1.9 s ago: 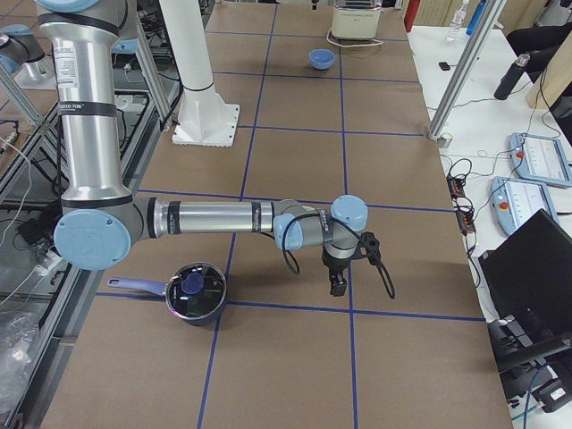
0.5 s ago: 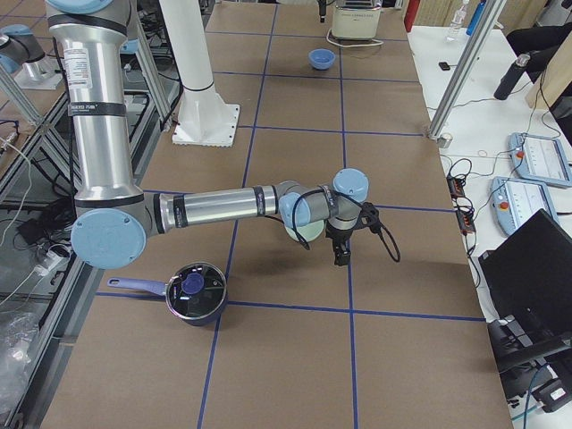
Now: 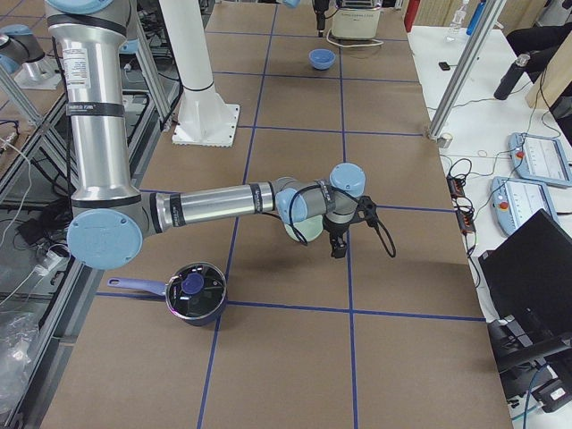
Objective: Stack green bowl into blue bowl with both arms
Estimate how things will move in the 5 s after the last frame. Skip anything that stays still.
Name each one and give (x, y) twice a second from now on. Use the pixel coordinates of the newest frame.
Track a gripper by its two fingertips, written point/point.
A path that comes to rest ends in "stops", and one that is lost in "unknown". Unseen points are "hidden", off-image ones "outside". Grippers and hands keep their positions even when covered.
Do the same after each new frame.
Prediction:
blue bowl: (322, 59) (322, 59) (322, 59) (322, 59) (322, 60) (324, 63) (327, 66) (329, 73) (325, 89) (317, 99) (308, 109)
robot's left gripper: (318, 28)/(319, 35) (321, 34)/(322, 42) (321, 42)/(323, 49) (319, 47)/(321, 52) (318, 51)/(319, 54) (318, 53)/(318, 53) (323, 53)/(323, 53) (323, 68)/(323, 68) (319, 82)/(319, 82) (309, 92)/(309, 92) (301, 101)/(301, 101)
robot's right gripper: (326, 231)/(334, 256) (323, 219)/(329, 245) (315, 214)/(320, 239) (310, 213)/(315, 237) (309, 212)/(314, 236) (309, 212)/(313, 236) (309, 211)/(313, 236) (308, 211)/(313, 235) (306, 214)/(310, 238) (303, 229)/(308, 253) (302, 233)/(308, 258)

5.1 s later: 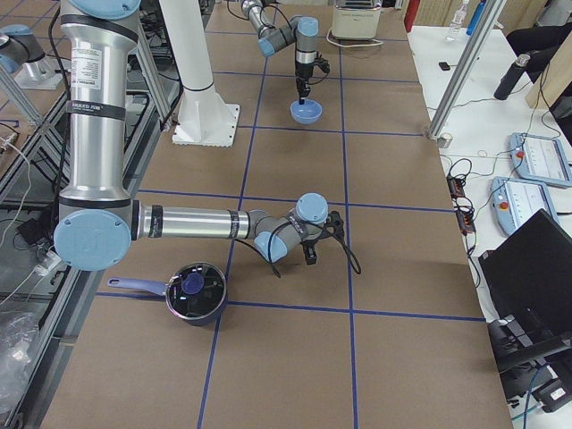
robot's right gripper: (302, 233)/(308, 258) (302, 231)/(307, 255) (301, 231)/(305, 251) (303, 232)/(306, 246) (304, 233)/(306, 239) (305, 229)/(306, 234) (304, 225)/(305, 230) (306, 223)/(307, 227) (308, 223)/(311, 235) stops

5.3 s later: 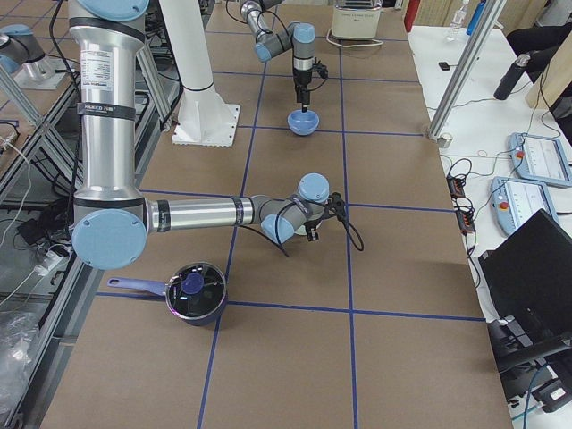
green bowl: (302, 220) (301, 219) hidden hidden hidden (315, 123) (310, 116) (305, 108) stops
robot's left gripper: (298, 102)/(302, 111) (298, 101)/(302, 110) (298, 101)/(303, 110) (299, 99)/(304, 108) (304, 87)/(306, 95) (309, 70)/(307, 78) (309, 60)/(306, 67) (309, 56)/(307, 63) stops
robot's right gripper: (306, 222)/(310, 236) (304, 226)/(306, 234) (305, 228)/(305, 229) (308, 214)/(308, 215) (317, 180)/(317, 181) (313, 140)/(313, 141) (309, 119)/(309, 119) (305, 114)/(305, 115) (301, 118)/(301, 118) stops

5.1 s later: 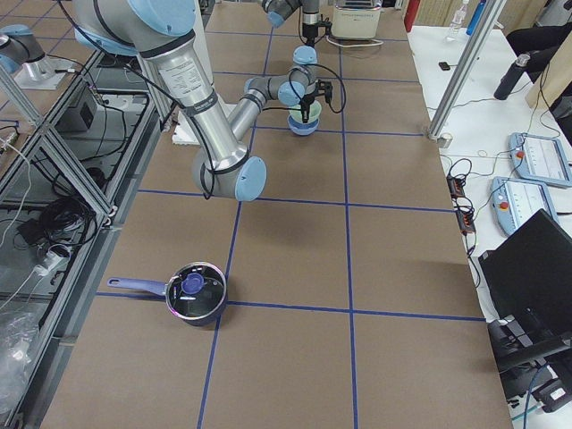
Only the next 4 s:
robot's left gripper: (310, 56)/(307, 63) (310, 56)/(307, 63) (310, 56)/(307, 63) (312, 50)/(310, 56) (320, 31)/(317, 36) (327, 8)/(323, 12) outside/(317, 3) outside/(310, 3) outside/(304, 4)
robot's right gripper: (305, 120)/(305, 121) (305, 120)/(305, 122) (305, 115)/(305, 125) (313, 104)/(313, 120) (330, 117)/(331, 137) (340, 138)/(342, 159) (340, 159)/(338, 181) (325, 203)/(326, 227) (313, 233)/(315, 258)

